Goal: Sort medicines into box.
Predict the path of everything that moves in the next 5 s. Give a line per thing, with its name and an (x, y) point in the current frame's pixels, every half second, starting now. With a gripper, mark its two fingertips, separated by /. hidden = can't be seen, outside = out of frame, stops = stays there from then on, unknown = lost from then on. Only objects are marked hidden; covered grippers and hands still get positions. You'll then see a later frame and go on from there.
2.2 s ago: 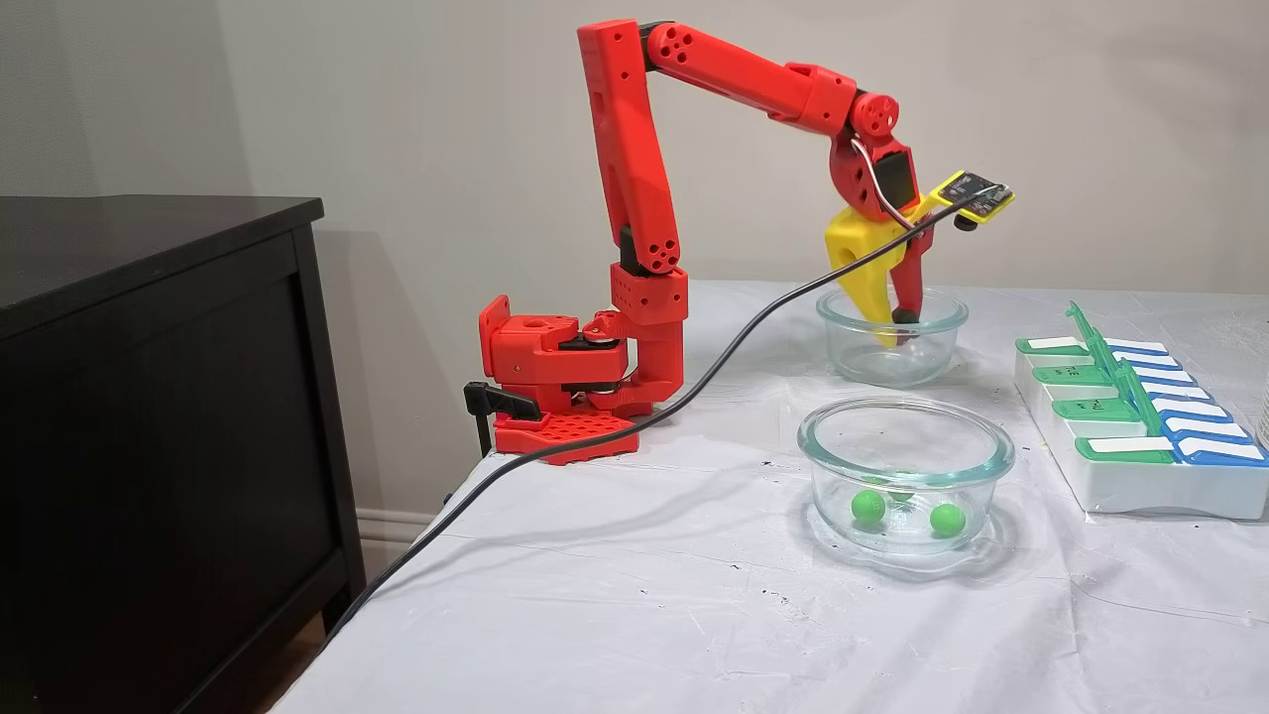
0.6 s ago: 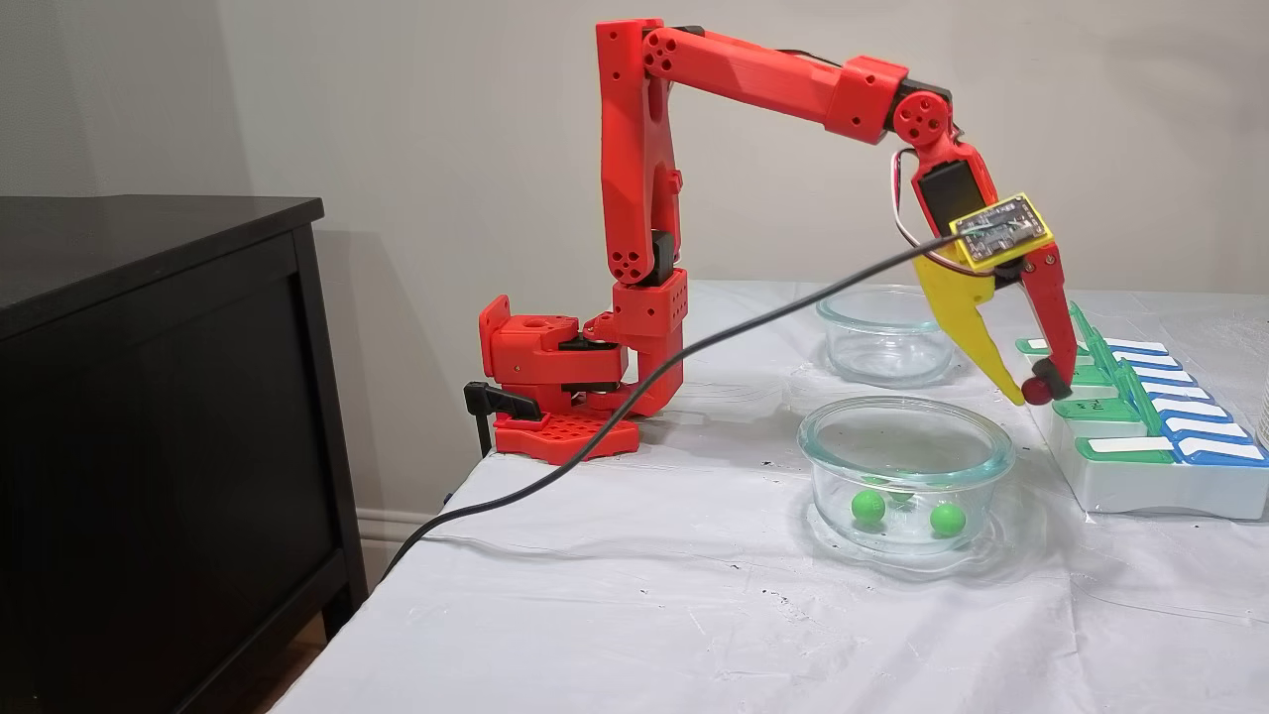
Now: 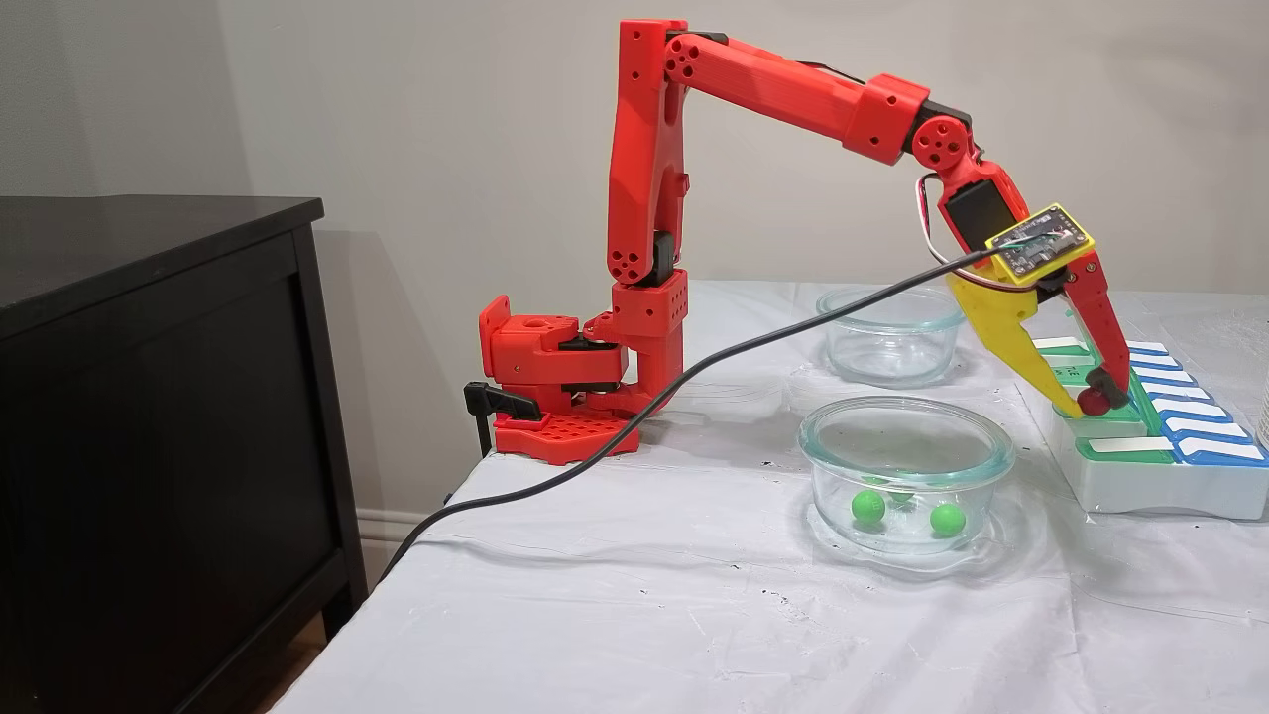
yellow and red gripper: (1077, 415)/(1114, 401) (1073, 420)/(1110, 405) (1097, 424)/(1148, 399) (1075, 426)/(1116, 405) (1003, 387)/(1023, 381) (928, 416)/(946, 412) (876, 445)/(897, 440) (878, 456)/(901, 450) (886, 468)/(912, 460) (888, 477)/(915, 468) (890, 484)/(918, 474)

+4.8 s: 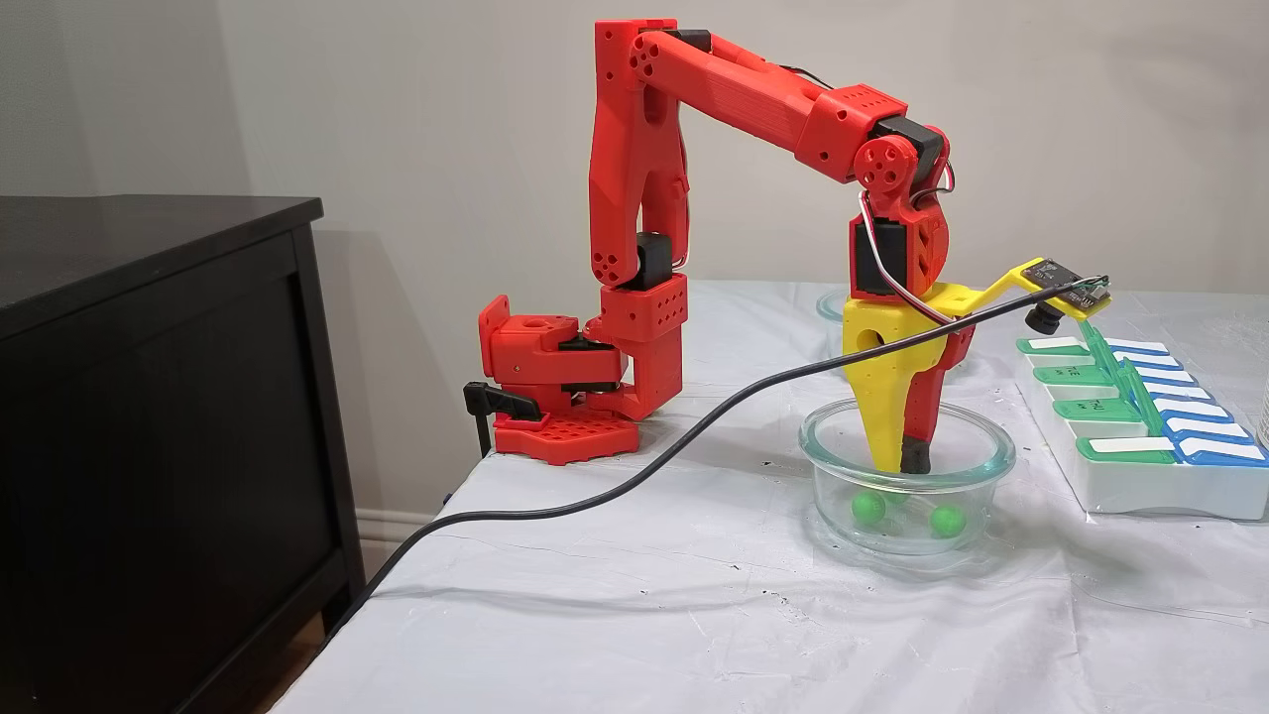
green ball: (900, 490) (900, 490) (900, 490) (900, 490) (899, 489) (924, 441) (967, 362) (1009, 284) (1016, 321) (1033, 326) (1048, 330)
yellow and red gripper: (888, 482)/(916, 472) (892, 488)/(920, 478) (886, 502)/(910, 486) (887, 506)/(911, 489) (888, 503)/(910, 489) (914, 456)/(935, 441) (957, 379)/(980, 362) (999, 301)/(1025, 284) (1004, 337)/(1034, 319) (1022, 343)/(1050, 324) (1038, 348)/(1065, 328)

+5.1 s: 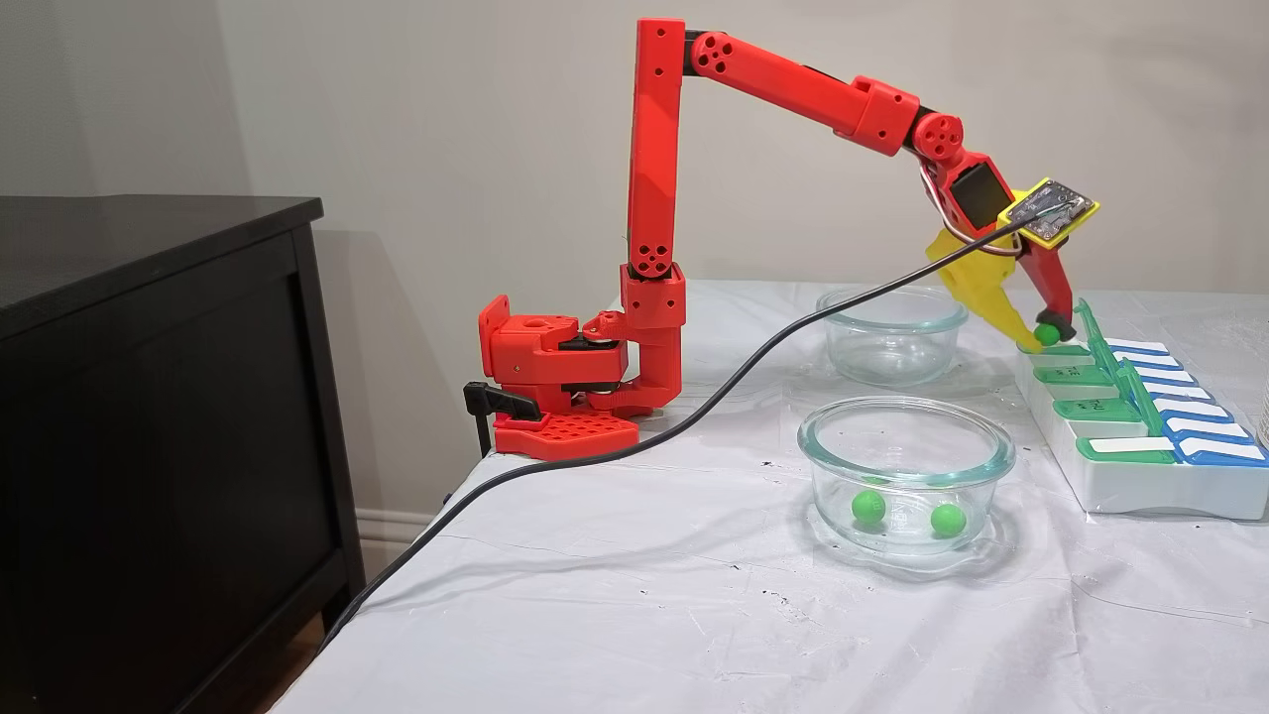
green ball: (869, 508) (869, 508) (869, 508) (869, 508) (869, 508) (869, 508) (869, 508) (894, 508) (914, 508) stops
yellow and red gripper: (1037, 351)/(1065, 331) (1020, 355)/(1041, 343) (985, 351)/(1003, 345) (934, 371)/(951, 368) (902, 409)/(926, 404) (884, 445)/(920, 436) (866, 482)/(914, 468) (864, 495)/(911, 473) (868, 508)/(915, 479) (889, 516)/(933, 488) (897, 516)/(936, 486)

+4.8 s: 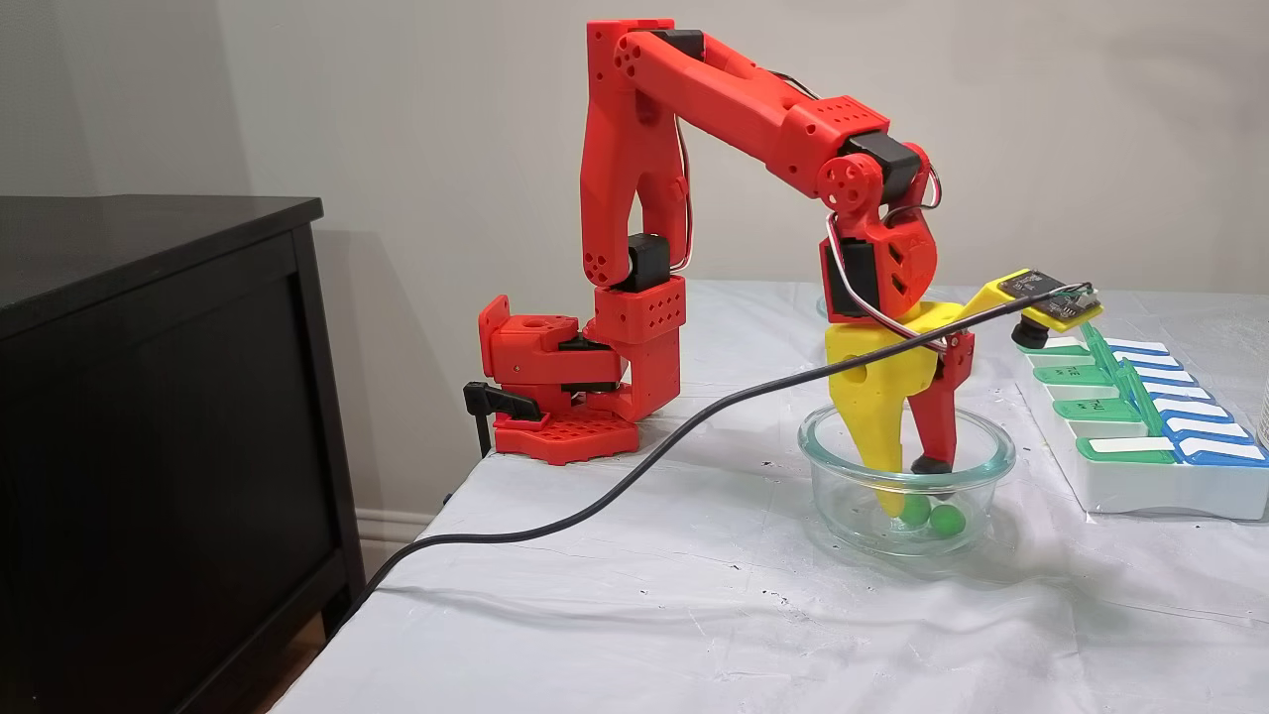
green ball: (914, 510) (914, 510) (914, 510) (914, 510) (914, 510) (914, 510) (915, 510) (915, 510) (895, 493) (897, 438) (940, 347)
yellow and red gripper: (892, 516)/(932, 484) (904, 518)/(942, 488) (886, 530)/(934, 501) (896, 532)/(942, 504) (903, 534)/(944, 504) (905, 533)/(943, 504) (911, 532)/(941, 504) (908, 533)/(939, 505) (885, 513)/(919, 494) (889, 463)/(921, 447) (936, 371)/(966, 353)

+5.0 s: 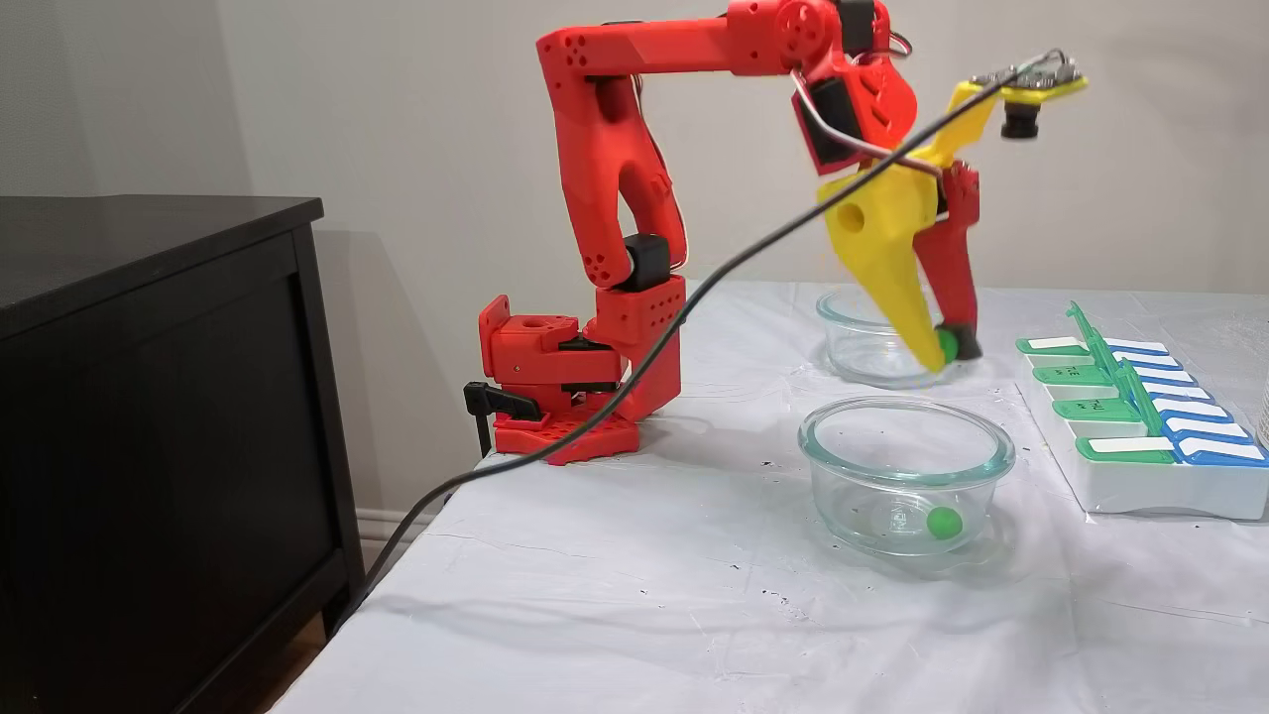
green ball: (940, 347) (959, 333) (953, 346) (994, 328) (1034, 335) (1055, 373) (1085, 365) (1065, 365) (1068, 367) hidden hidden
yellow and red gripper: (936, 371)/(966, 353) (955, 357)/(979, 342) (947, 367)/(970, 355) (989, 353)/(1012, 335) (1031, 359)/(1053, 340) (1049, 395)/(1075, 381) (1079, 386)/(1104, 369) (1059, 386)/(1085, 370) (1064, 388)/(1089, 371) (1079, 393)/(1106, 370) (1053, 387)/(1078, 367)

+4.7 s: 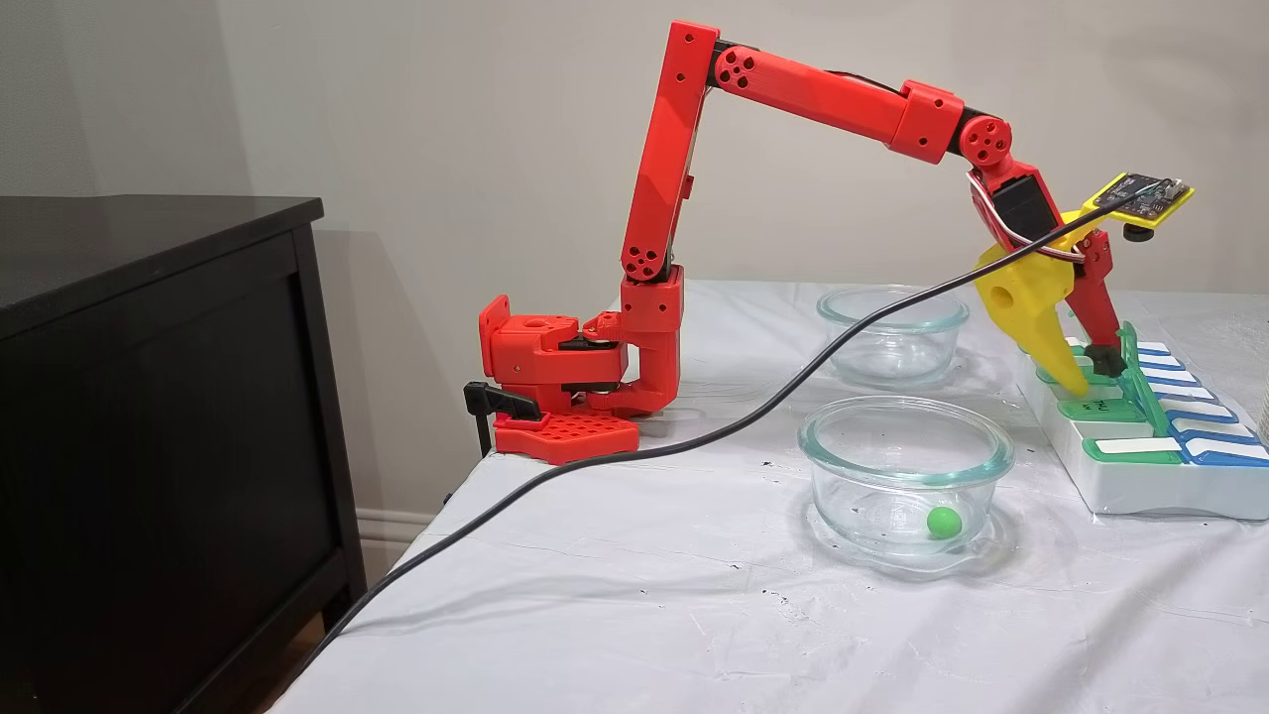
yellow and red gripper: (1085, 395)/(1112, 369) (1031, 382)/(1055, 366) (978, 370)/(998, 363) (934, 397)/(957, 392) (892, 450)/(926, 434) (894, 482)/(930, 464) (908, 503)/(938, 480) (919, 516)/(945, 490) (922, 527)/(950, 495) (927, 533)/(956, 503) (930, 534)/(957, 507)

